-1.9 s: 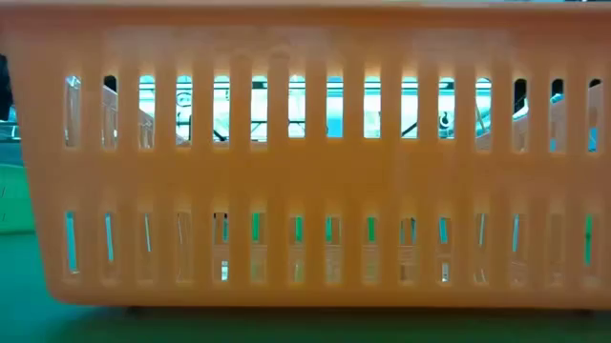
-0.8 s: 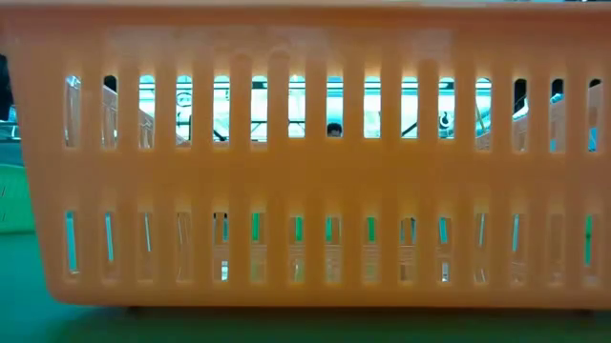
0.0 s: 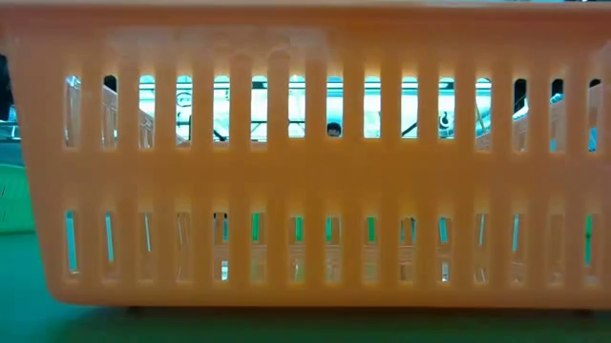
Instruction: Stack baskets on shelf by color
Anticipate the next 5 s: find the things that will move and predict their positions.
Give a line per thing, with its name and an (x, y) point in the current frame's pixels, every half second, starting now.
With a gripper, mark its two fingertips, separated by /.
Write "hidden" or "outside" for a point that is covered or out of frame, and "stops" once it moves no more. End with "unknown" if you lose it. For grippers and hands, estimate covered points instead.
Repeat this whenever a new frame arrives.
right gripper: (516, 138)/(533, 138) (506, 129)/(523, 129) (473, 133)/(492, 133) (488, 138)/(506, 138) (509, 140)/(527, 140) (502, 138)/(520, 138) (517, 138)/(536, 138) (528, 138)/(547, 138) (509, 138)/(528, 138) (498, 138)/(517, 138) outside

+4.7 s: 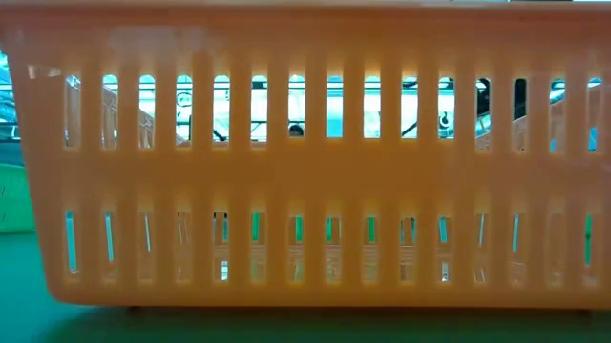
right gripper: (496, 138)/(516, 138) outside outside outside outside (485, 118)/(501, 118) (501, 135)/(519, 135) outside outside outside outside

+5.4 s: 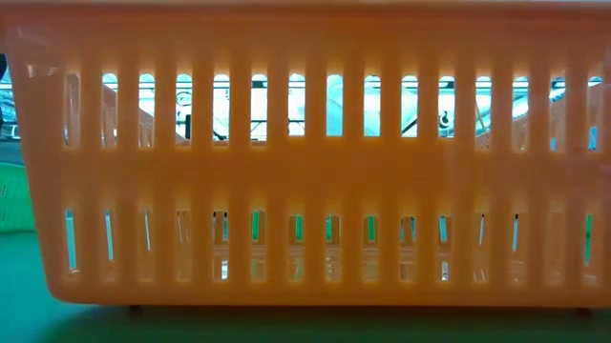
left gripper: outside outside outside outside outside (234, 123)/(251, 124) (227, 143)/(244, 143) (230, 152)/(247, 152) (248, 146)/(263, 146) (266, 140)/(279, 140) (258, 137)/(272, 137)

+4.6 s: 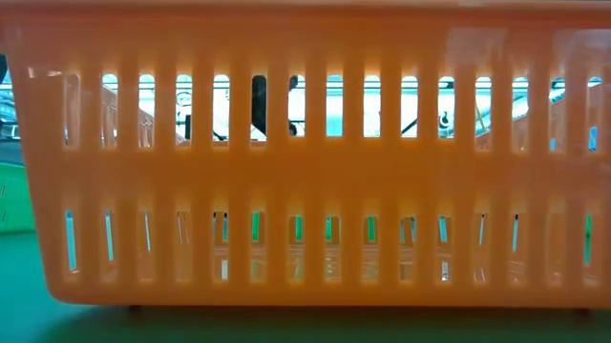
left gripper: (269, 139)/(283, 139) (255, 137)/(269, 137) (241, 135)/(255, 135) (230, 135)/(244, 135) (228, 141)/(243, 141) (230, 134)/(245, 134) (234, 119)/(249, 119) (234, 107)/(246, 107) outside (136, 138)/(155, 138) (133, 140)/(150, 140)

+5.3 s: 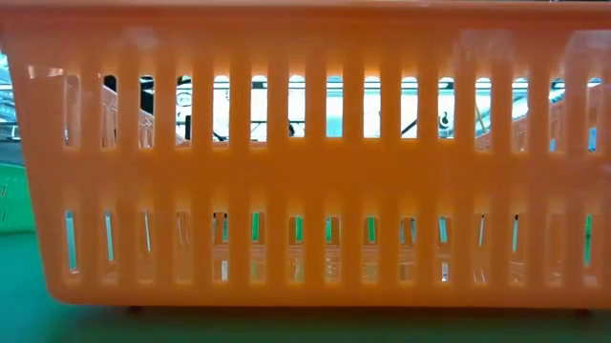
left gripper: (145, 143)/(164, 143) (145, 145)/(164, 145) (146, 147)/(165, 147) (147, 148)/(166, 148) (120, 134)/(139, 134) outside outside outside (243, 92)/(258, 92) (241, 106)/(255, 106) (237, 116)/(252, 116)

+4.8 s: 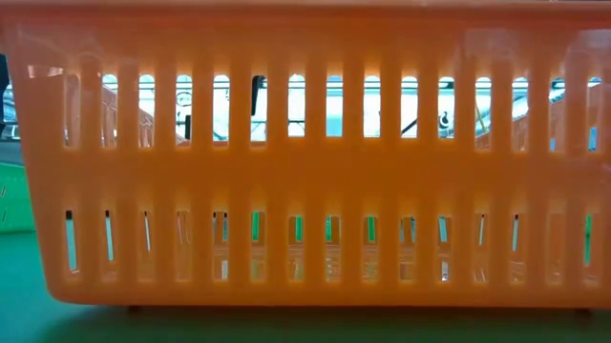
left gripper: (239, 114)/(253, 115) (235, 118)/(250, 118) (232, 121)/(247, 121) (224, 143)/(242, 143) (226, 142)/(242, 142) (228, 139)/(243, 139) (229, 137)/(243, 137) (230, 133)/(243, 133) (230, 122)/(242, 122) (254, 124)/(272, 122) (295, 137)/(324, 130)

